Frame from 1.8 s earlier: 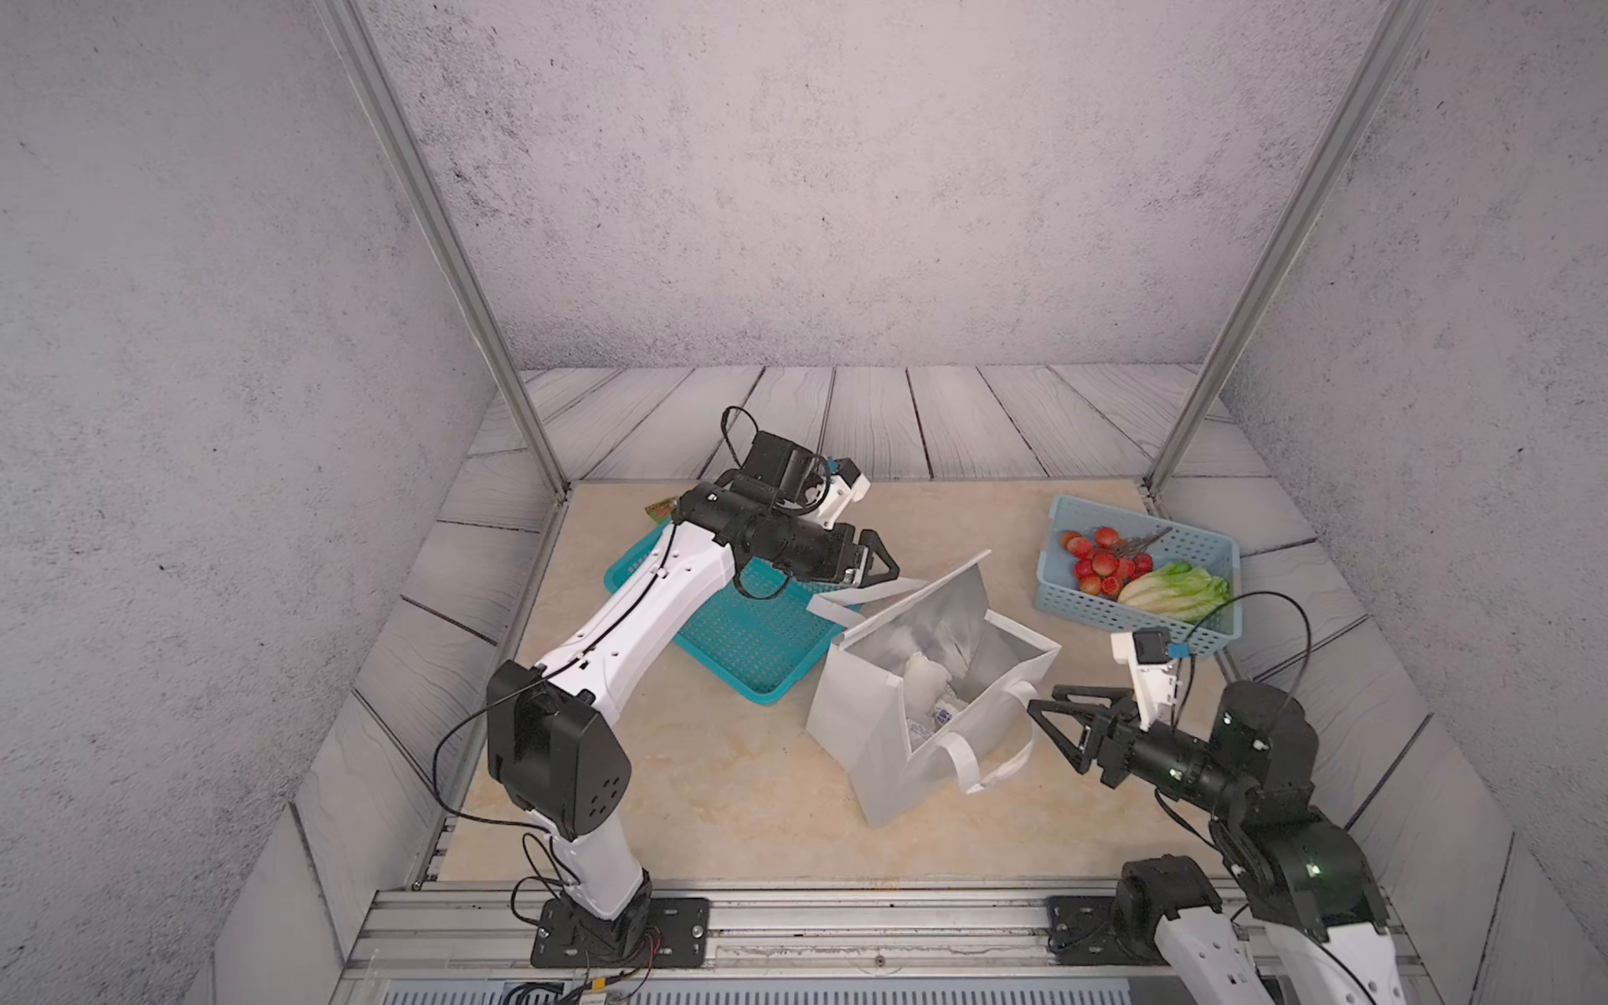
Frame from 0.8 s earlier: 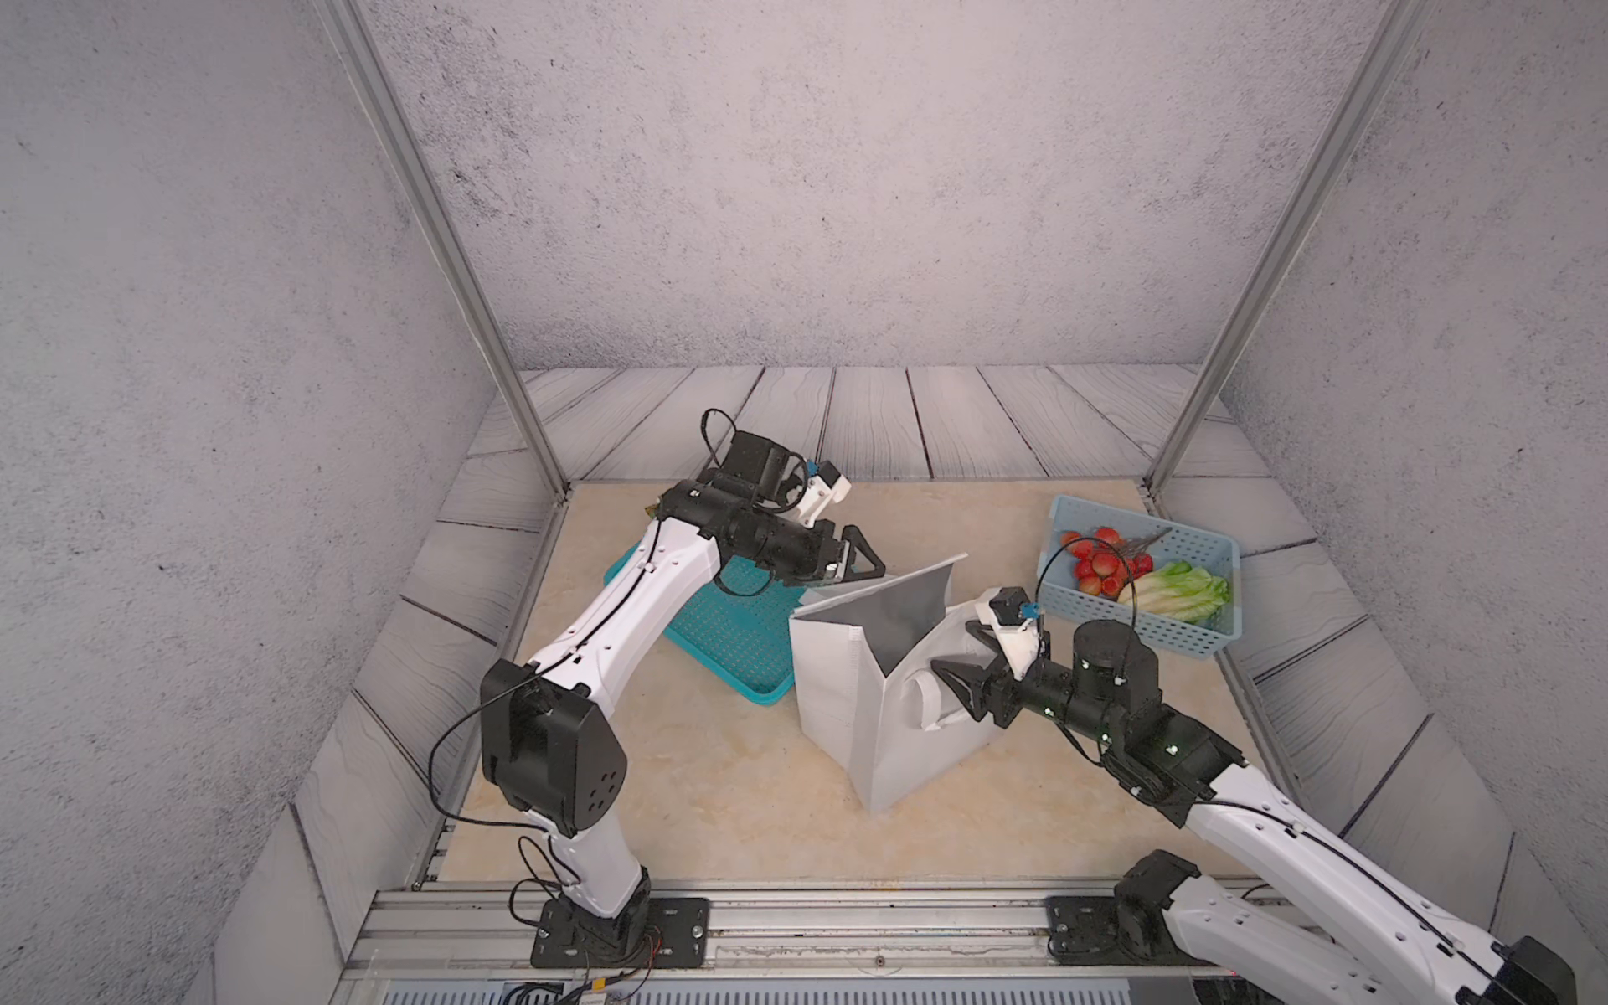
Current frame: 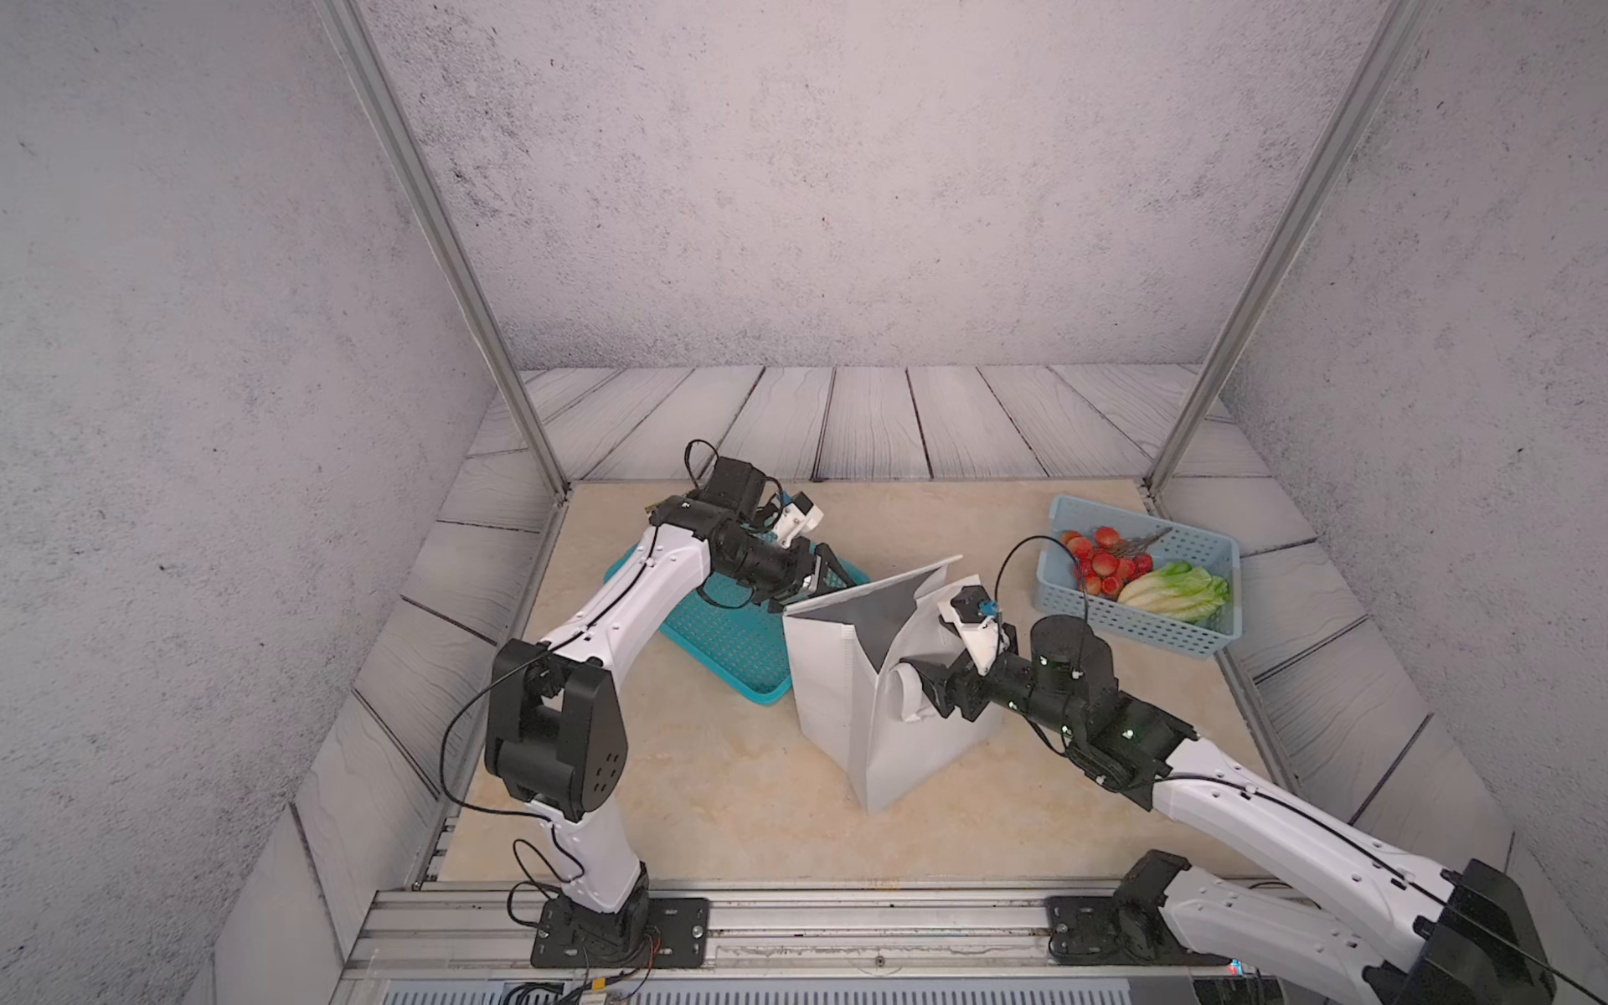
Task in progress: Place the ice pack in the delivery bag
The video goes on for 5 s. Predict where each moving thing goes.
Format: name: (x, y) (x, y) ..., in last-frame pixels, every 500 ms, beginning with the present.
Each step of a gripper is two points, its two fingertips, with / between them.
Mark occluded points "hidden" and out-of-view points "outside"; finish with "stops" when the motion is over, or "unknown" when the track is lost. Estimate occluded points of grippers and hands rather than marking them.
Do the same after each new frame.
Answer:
robot's left gripper: (826, 603)/(856, 591) (837, 612)/(868, 602) (841, 612)/(877, 601) (839, 609)/(874, 599) (839, 612)/(876, 603) (834, 614)/(873, 612) (836, 618)/(865, 621) (841, 621)/(858, 625) (855, 628)/(857, 629) (862, 630)/(864, 631) (868, 635)/(869, 637)
robot's right gripper: (902, 662)/(939, 623) (887, 647)/(928, 613) (882, 641)/(924, 608) (876, 637)/(916, 604) (866, 643)/(904, 603) (859, 650)/(891, 613) (853, 655)/(884, 618) (857, 656)/(889, 619) (939, 666)/(989, 613) (937, 616)/(958, 564) (913, 614)/(920, 576)

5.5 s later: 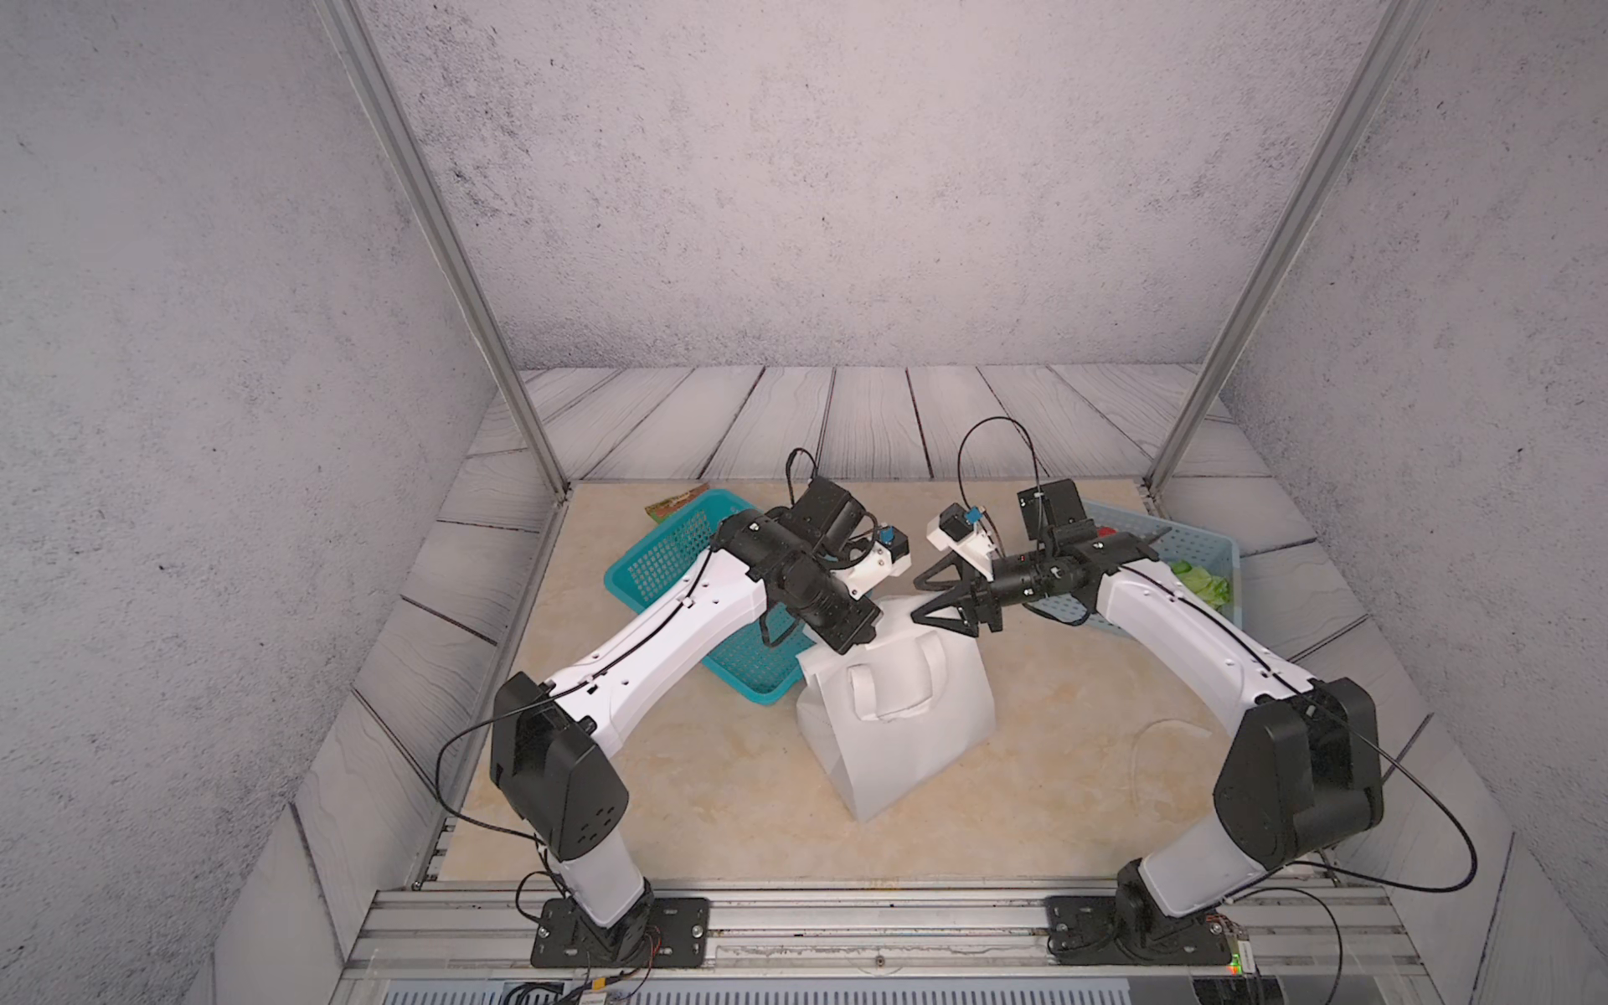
white insulated delivery bag: (897, 701) (900, 701) (914, 696) (917, 696) stops
robot's left gripper: (869, 636)/(871, 637) (872, 638)/(873, 639) (892, 635)/(893, 637) (899, 637)/(900, 639) (876, 606)/(896, 647) (840, 595)/(862, 652) (788, 631)/(827, 693) (817, 634)/(853, 691) (821, 652)/(854, 716) (847, 649)/(877, 699) (815, 624)/(855, 680)
robot's right gripper: (913, 617)/(916, 587) (918, 614)/(918, 613) (957, 653)/(969, 618) (952, 635)/(954, 628) (962, 638)/(962, 637) (965, 649)/(965, 649) stops

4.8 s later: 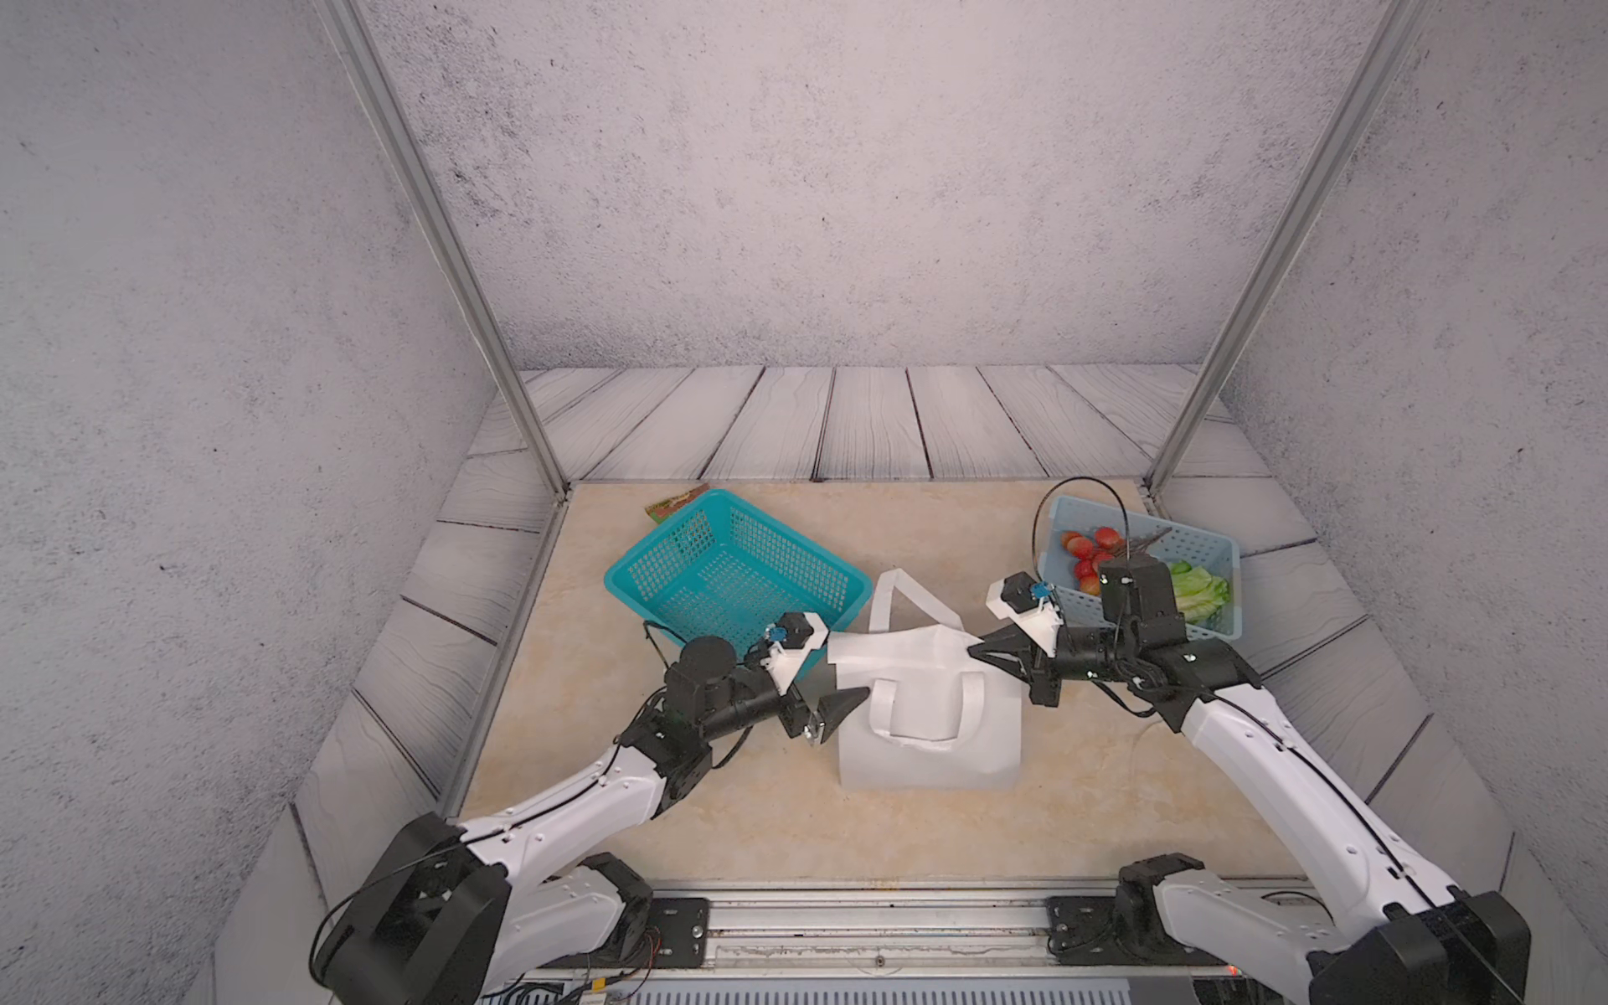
robot's left gripper: (828, 634)/(866, 688) (834, 632)/(868, 686) (855, 648)/(865, 667) (861, 664)/(862, 667) (862, 670)/(862, 672) (861, 670)/(861, 673) (854, 674)/(855, 676) (801, 626)/(820, 686) (843, 634)/(849, 663) (851, 654)/(851, 656) (848, 658)/(848, 660)
robot's right gripper: (969, 653)/(969, 652) (968, 656)/(969, 655) (971, 664)/(972, 659) (968, 633)/(981, 586) (869, 650)/(874, 617) (855, 660)/(859, 642) (859, 663)/(859, 662) (866, 672)/(866, 672) (865, 675)/(865, 672) (933, 690)/(938, 665) (949, 687)/(950, 684)

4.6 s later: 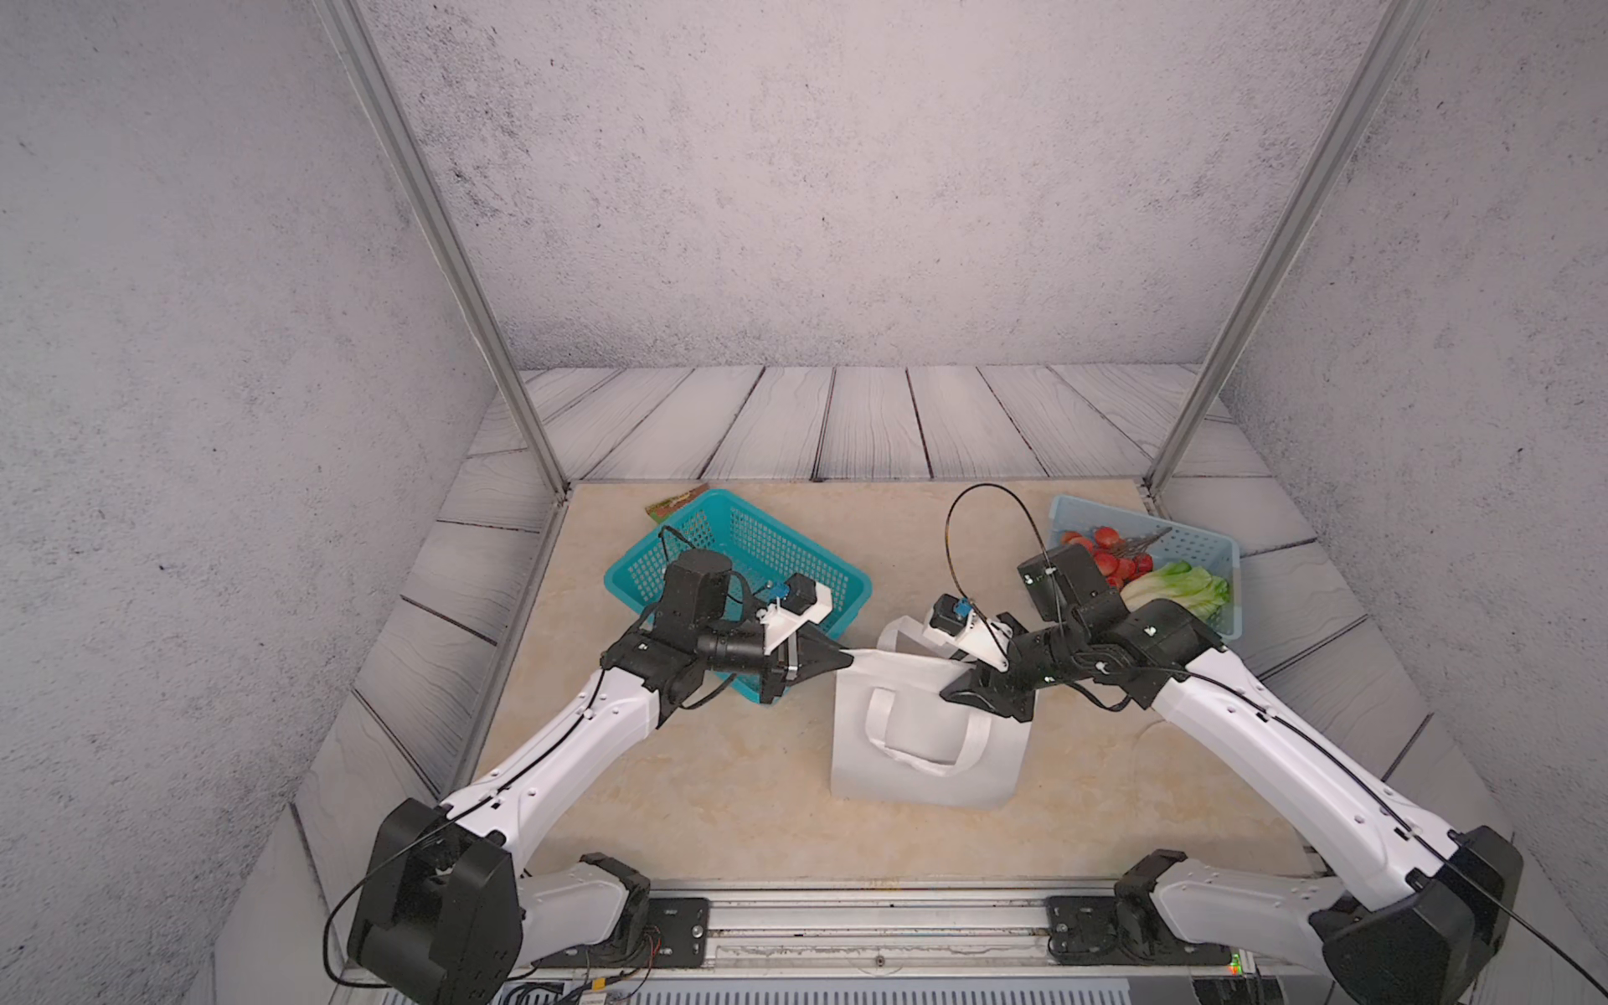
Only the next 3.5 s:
robot's left gripper: (850, 656)/(850, 658) (846, 657)/(846, 660) (837, 655)/(837, 657) (775, 600)/(812, 653) (615, 648)/(693, 654) (607, 666)/(675, 662) (602, 628)/(664, 620) (607, 620)/(669, 614)
robot's right gripper: (944, 696)/(950, 671) (950, 696)/(958, 667) (997, 687)/(998, 687) (1009, 665)/(1064, 618) (1117, 629)/(1185, 654) (1094, 624)/(1161, 637) (1066, 612)/(1131, 621) (1070, 626)/(1135, 638)

